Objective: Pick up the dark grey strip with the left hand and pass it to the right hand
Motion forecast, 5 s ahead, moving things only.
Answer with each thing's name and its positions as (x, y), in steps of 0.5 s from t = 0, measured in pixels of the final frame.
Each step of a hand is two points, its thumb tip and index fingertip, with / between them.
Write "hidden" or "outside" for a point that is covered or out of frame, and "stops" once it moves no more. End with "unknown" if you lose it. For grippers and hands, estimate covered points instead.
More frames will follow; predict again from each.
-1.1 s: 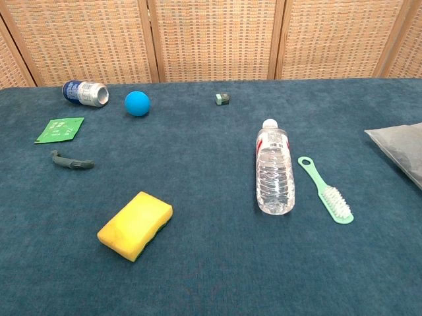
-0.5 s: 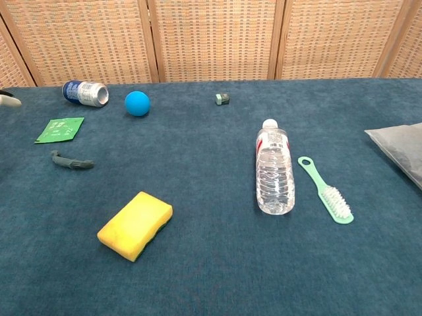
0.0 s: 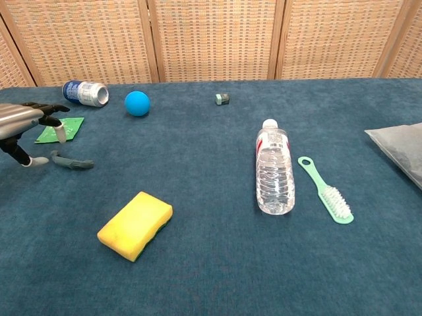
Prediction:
dark grey strip: (71, 163) (72, 163) (73, 163) (73, 163) (84, 147) (117, 112) (197, 87) (255, 84) (277, 87) (278, 79) (276, 68)
left robot hand: (48, 160)/(63, 142) (53, 164)/(65, 149) (58, 163)/(68, 151) (59, 163)/(64, 156) (69, 151)/(72, 145) (105, 127)/(106, 118) (185, 111)/(185, 100) (240, 109)/(240, 100) (260, 109)/(260, 100) (259, 101)/(259, 94) (256, 91)/(255, 84)
right robot hand: outside outside outside outside outside outside (384, 92)/(343, 6) (318, 79)/(278, 27) (283, 81)/(257, 49) (286, 77)/(267, 59) (291, 76)/(270, 55)

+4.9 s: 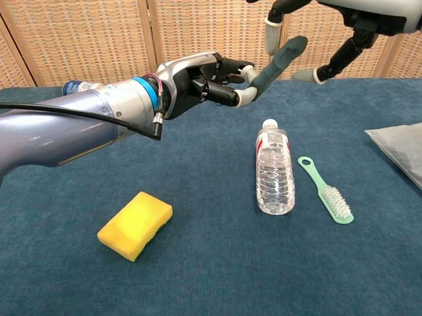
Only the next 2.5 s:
dark grey strip: (276, 68) (276, 68) (277, 68) (278, 69) (280, 67) (306, 66)
left robot hand: (256, 91)/(256, 84) (255, 91)/(254, 84) (258, 93)/(257, 86) (259, 96)/(259, 87) (250, 89)/(251, 83) (200, 81)/(204, 79)
right robot hand: (292, 76)/(271, 55) (288, 76)/(268, 55) (282, 70)/(270, 59) (283, 69)/(274, 63) (292, 64)/(282, 59) (316, 67)/(304, 62)

